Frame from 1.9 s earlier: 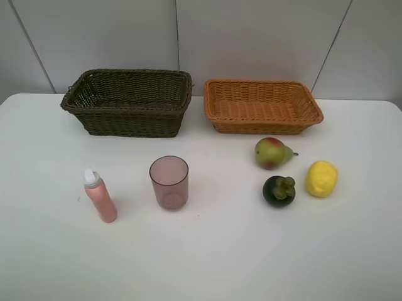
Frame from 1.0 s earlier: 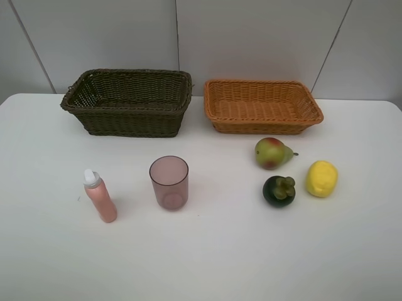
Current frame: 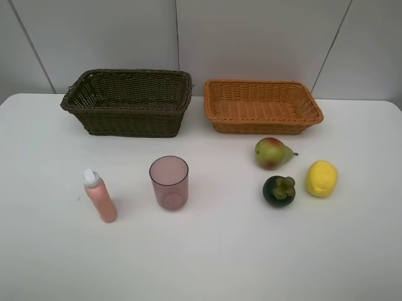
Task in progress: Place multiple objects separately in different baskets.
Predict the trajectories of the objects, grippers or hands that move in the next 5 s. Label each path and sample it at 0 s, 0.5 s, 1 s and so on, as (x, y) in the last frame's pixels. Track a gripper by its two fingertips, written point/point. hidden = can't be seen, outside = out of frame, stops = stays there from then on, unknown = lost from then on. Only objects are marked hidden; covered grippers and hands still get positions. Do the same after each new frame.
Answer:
yellow lemon: (322, 179) (322, 179) (322, 179) (322, 179) (322, 179) (322, 179) (325, 180) (327, 180) (327, 177) (321, 150) (304, 102)
black gripper: outside outside outside (310, 144)/(360, 154) (307, 162)/(354, 173) (303, 172)/(348, 183) (306, 179)/(343, 188) (308, 182)/(340, 189) (309, 179)/(341, 187) (303, 154)/(335, 160) (287, 106)/(319, 107)

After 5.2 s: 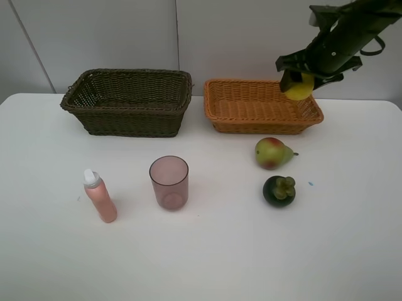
yellow lemon: (298, 85) (282, 84) (276, 99) (277, 102) (272, 102) (268, 102) (263, 104) (261, 104) stops
black gripper: (282, 90)/(313, 88) (269, 89)/(295, 86) (264, 103)/(288, 100) (264, 107)/(289, 103) (262, 107)/(290, 103) (260, 105)/(291, 102) (264, 95)/(297, 94) (269, 109)/(305, 106) (275, 133)/(314, 126) (269, 162)/(310, 154) (264, 185)/(305, 175)

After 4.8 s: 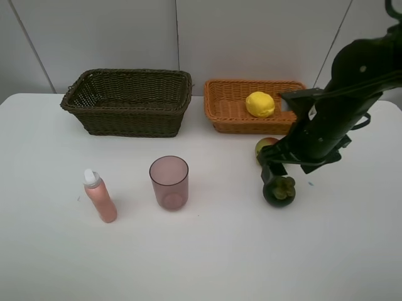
dark mangosteen: (279, 191) (279, 191) (279, 191) (279, 191) (277, 191) (278, 188) (281, 170) (285, 127) (289, 85) (289, 89) (287, 96)
black gripper: (265, 182)/(306, 172) (261, 192)/(302, 181) (257, 201)/(298, 190) (256, 205)/(296, 194) (260, 203)/(292, 193) (261, 200)/(293, 191) (264, 181)/(295, 172) (270, 136)/(298, 130) (276, 92)/(301, 87) (276, 96)/(301, 91) (276, 99)/(302, 93)

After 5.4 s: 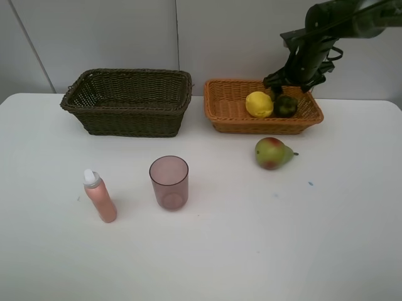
dark mangosteen: (285, 106) (280, 101) (275, 98) (275, 98) (275, 98) hidden hidden hidden (275, 98) stops
black gripper: (274, 99)/(304, 92) (273, 100)/(306, 92) (273, 98)/(306, 89) (273, 91)/(302, 78) (272, 107)/(289, 89) (276, 139)/(288, 117) (276, 155)/(285, 131) (273, 162)/(281, 136) (272, 167)/(281, 140) (272, 172)/(280, 144) (274, 176)/(280, 145)

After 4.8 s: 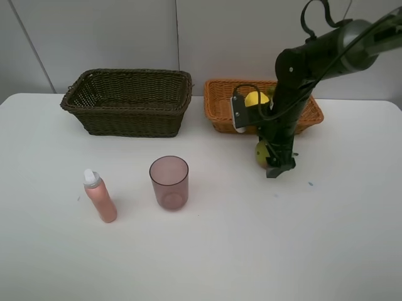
green-red pear: (274, 154) (274, 154) (274, 155) (274, 155) (279, 151) (288, 130) (284, 106) (280, 94) (278, 95) (276, 97) (280, 107)
black gripper: (272, 176)/(280, 145) (275, 175)/(281, 146) (276, 171)/(280, 147) (276, 170)/(280, 147) (280, 167)/(285, 144) (290, 147)/(294, 123) (288, 122)/(291, 100) (285, 109)/(286, 90) (284, 110)/(284, 91) (282, 110)/(281, 92) (277, 113)/(280, 92)

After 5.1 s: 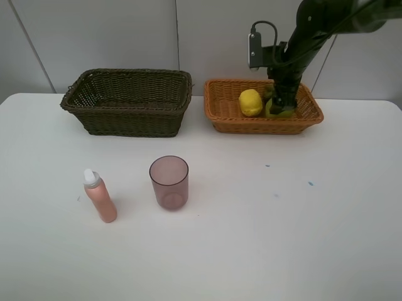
black gripper: (276, 113)/(280, 92) (275, 113)/(280, 92) (268, 101)/(286, 88) (304, 108)/(327, 97) (340, 114)/(368, 105) outside (398, 216)/(401, 226) outside outside outside outside

